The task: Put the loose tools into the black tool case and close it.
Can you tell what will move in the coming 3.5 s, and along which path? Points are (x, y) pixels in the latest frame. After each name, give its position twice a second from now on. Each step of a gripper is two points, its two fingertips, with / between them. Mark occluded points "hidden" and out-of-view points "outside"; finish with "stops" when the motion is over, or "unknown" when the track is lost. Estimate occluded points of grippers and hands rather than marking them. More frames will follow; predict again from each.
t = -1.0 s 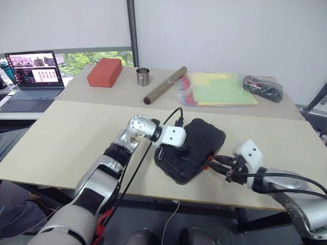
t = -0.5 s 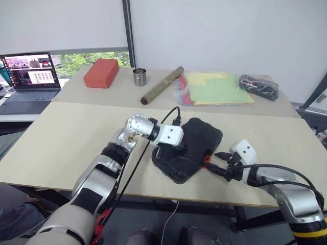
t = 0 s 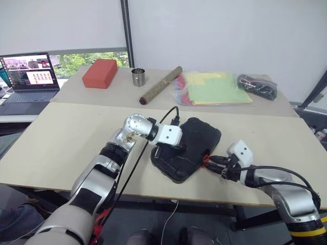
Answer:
black tool case with red latch: (185, 150) (190, 151) (192, 153) (193, 153) (193, 153) (193, 153) (190, 150) (190, 150)
right gripper: (203, 164)/(208, 158) (209, 166)/(215, 160) (211, 169)/(218, 162) (216, 170)/(221, 165) (218, 171)/(219, 168) (209, 171)/(212, 168) (209, 166)/(211, 164) (206, 156)/(206, 153)

